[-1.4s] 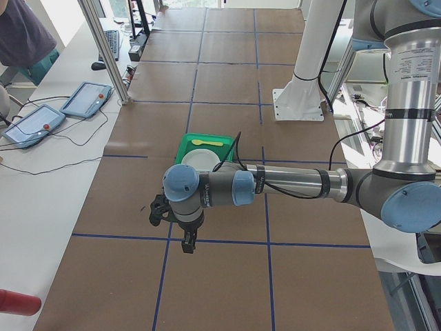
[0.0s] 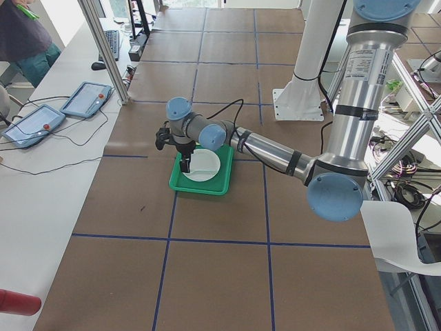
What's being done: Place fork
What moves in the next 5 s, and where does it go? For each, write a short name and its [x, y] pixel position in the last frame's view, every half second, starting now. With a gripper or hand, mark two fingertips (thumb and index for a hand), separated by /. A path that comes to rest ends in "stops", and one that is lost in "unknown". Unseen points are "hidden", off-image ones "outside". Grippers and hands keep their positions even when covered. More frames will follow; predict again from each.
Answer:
pale green plastic fork: [200, 172] [200, 172] [200, 172] [198, 171] [195, 170] [193, 170] [193, 175] [194, 181] [195, 184] [196, 187] hidden
black robot gripper: [185, 172]/[185, 169] [189, 174]/[190, 170] [194, 176]/[195, 172] [194, 175]/[194, 172] [191, 174]/[191, 171] [188, 172]/[189, 170] [188, 177]/[189, 175] [189, 183]/[190, 181] [189, 184]/[189, 182] [188, 188]/[188, 185] [183, 209]/[184, 205]
human hand on the left: outside outside outside outside outside [48, 9]/[49, 15] [49, 28]/[49, 35] [51, 51]/[49, 57] [49, 59]/[46, 65] [47, 64]/[43, 69] [45, 64]/[41, 70]
human hand on the right: [26, 7]/[30, 9] [27, 7]/[31, 8] [29, 6]/[33, 7] [37, 8]/[42, 9] [49, 10]/[52, 12] [61, 12]/[63, 15] outside outside outside outside outside

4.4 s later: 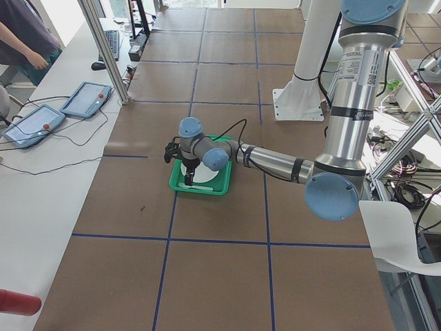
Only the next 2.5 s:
black robot gripper: [188, 185]/[189, 182] [184, 206]/[185, 202] [180, 226]/[181, 222] [180, 241]/[182, 236] [188, 248]/[189, 243] [190, 250]/[191, 245]

